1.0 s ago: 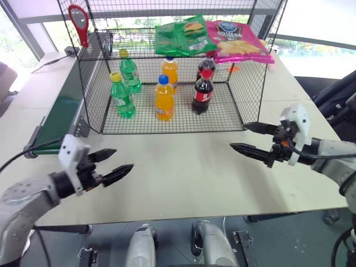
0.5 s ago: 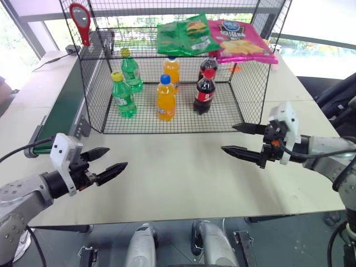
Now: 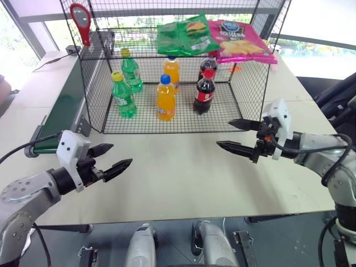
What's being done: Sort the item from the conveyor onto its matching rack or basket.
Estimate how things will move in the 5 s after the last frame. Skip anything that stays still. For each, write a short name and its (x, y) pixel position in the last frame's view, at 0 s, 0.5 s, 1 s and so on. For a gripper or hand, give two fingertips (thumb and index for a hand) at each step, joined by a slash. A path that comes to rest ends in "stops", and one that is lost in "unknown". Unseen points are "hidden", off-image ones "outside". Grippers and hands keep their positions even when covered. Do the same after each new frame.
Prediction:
red chip bag: hidden hidden (62, 29) (90, 36) (85, 47) (78, 60) (70, 77) (60, 97) (51, 115) (30, 98) (47, 74)
left gripper: (114, 145)/(133, 159) (113, 142)/(132, 156) (116, 140)/(134, 154) (116, 138)/(135, 152) (101, 131)/(121, 148) (43, 113)/(64, 139) (30, 109)/(48, 132) (38, 110)/(48, 125) (47, 115)/(48, 119) (19, 104)/(20, 109) (40, 77)/(40, 82)
right gripper: (228, 122)/(216, 142) (228, 122)/(216, 142) (227, 123)/(215, 144) (228, 125)/(216, 145) (229, 126)/(218, 145) (210, 127)/(201, 152) (203, 126)/(195, 154) (206, 129)/(197, 157) (208, 131)/(199, 159) (214, 126)/(205, 152) (220, 121)/(212, 146)
human hand: outside outside (62, 23)/(70, 17) (85, 22)/(92, 18) outside outside outside outside outside outside outside

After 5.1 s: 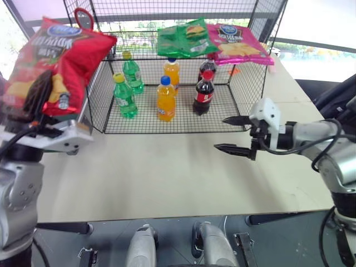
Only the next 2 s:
red chip bag: (55, 68) (115, 49) (127, 43) (128, 40) (129, 39)
left gripper: (51, 70)/(51, 75) (108, 51)/(108, 55) (123, 41)/(123, 44) (130, 42)/(132, 52) (138, 46)/(142, 65)
right gripper: (222, 121)/(214, 146) (238, 118)/(224, 143) (248, 102)/(230, 128) (256, 89)/(236, 114) (256, 91)/(236, 116)

